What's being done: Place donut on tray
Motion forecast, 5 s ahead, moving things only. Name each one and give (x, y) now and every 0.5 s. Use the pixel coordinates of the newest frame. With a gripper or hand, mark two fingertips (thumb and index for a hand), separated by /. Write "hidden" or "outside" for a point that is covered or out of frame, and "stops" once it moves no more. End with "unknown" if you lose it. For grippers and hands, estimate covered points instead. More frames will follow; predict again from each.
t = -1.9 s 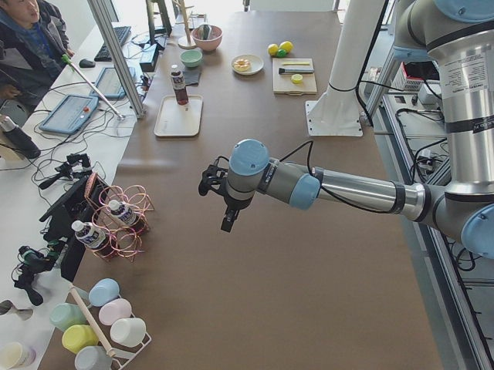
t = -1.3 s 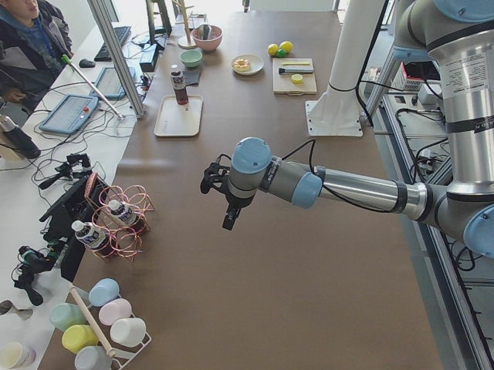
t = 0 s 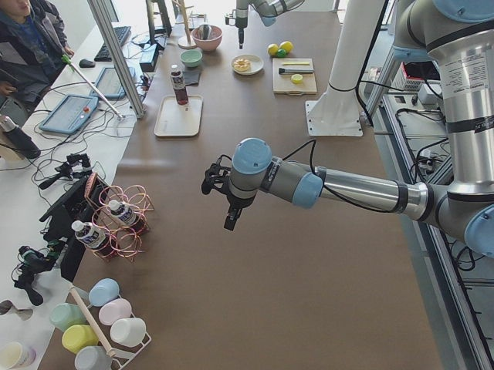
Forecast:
glazed donut: (242, 64) (242, 64) (239, 65) (236, 66) (232, 67) hidden hidden hidden hidden (243, 94) (240, 94)
round cream plate: (248, 65) (248, 65) (245, 66) (242, 67) (238, 68) hidden hidden hidden hidden (249, 95) (245, 95)
left gripper: (228, 230)/(230, 227) (228, 230)/(231, 227) (227, 225)/(230, 222) (226, 216)/(228, 214) (224, 208)/(226, 206) (231, 173)/(234, 172) (239, 138)/(242, 138) (245, 120)/(248, 119) (249, 115)/(252, 114) (253, 109)/(257, 109) (251, 108)/(254, 107)
right gripper: (240, 49)/(242, 49) (242, 54)/(244, 54) (241, 57)/(243, 57) (238, 57)/(240, 57) (235, 58)/(237, 58) (240, 63)/(242, 63) (245, 69)/(247, 69) (248, 74)/(250, 74) (250, 79)/(252, 79) (252, 84)/(254, 84) (252, 83)/(254, 83)

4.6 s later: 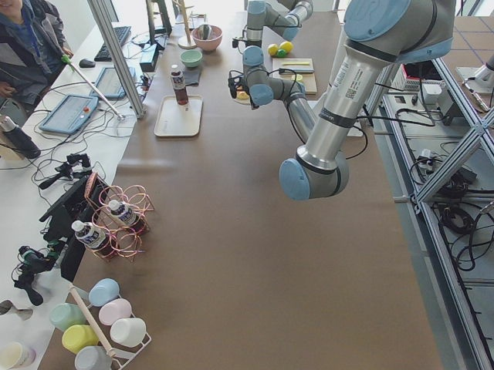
glazed donut: (243, 94) (239, 94) (236, 94) (227, 96) (207, 104) (186, 111) (174, 116) stops
round cream plate: (249, 95) (245, 95) (241, 95) (232, 97) (212, 104) (192, 112) (179, 117) stops
left gripper: (254, 109)/(257, 108) (251, 108)/(254, 107) (248, 107)/(251, 106) (240, 109)/(243, 108) (220, 116)/(223, 115) (201, 124)/(204, 123) (188, 129)/(191, 128) (187, 130)/(190, 128) (190, 130)/(192, 126) (192, 154)/(195, 152) (194, 180)/(198, 179)
right gripper: (252, 84)/(255, 84) (252, 83)/(254, 83) (251, 81)/(254, 81) (250, 76)/(253, 76) (247, 64)/(250, 64) (244, 52)/(247, 52) (243, 44)/(245, 44) (243, 42)/(244, 42) (242, 40)/(243, 40) (240, 33)/(241, 33) (238, 26)/(239, 26)
hand on the left: (14, 89)/(11, 94) (18, 92)/(15, 97) (23, 95)/(19, 100) (26, 91)/(23, 97) (26, 70)/(26, 78) (25, 49)/(30, 59) (21, 25)/(27, 31) (16, 7)/(21, 6) (27, 23)/(33, 22) (39, 36)/(44, 37) (51, 48)/(56, 52)

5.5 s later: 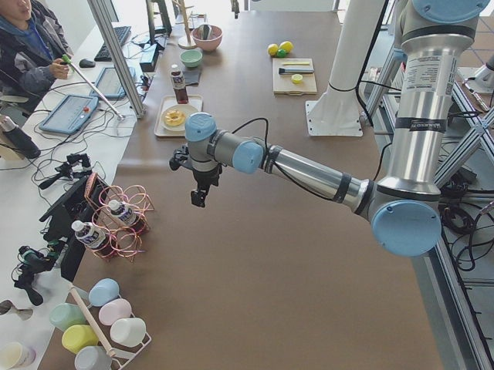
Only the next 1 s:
left gripper: (196, 205)/(201, 206) (200, 218)/(204, 217) (203, 232)/(207, 229)

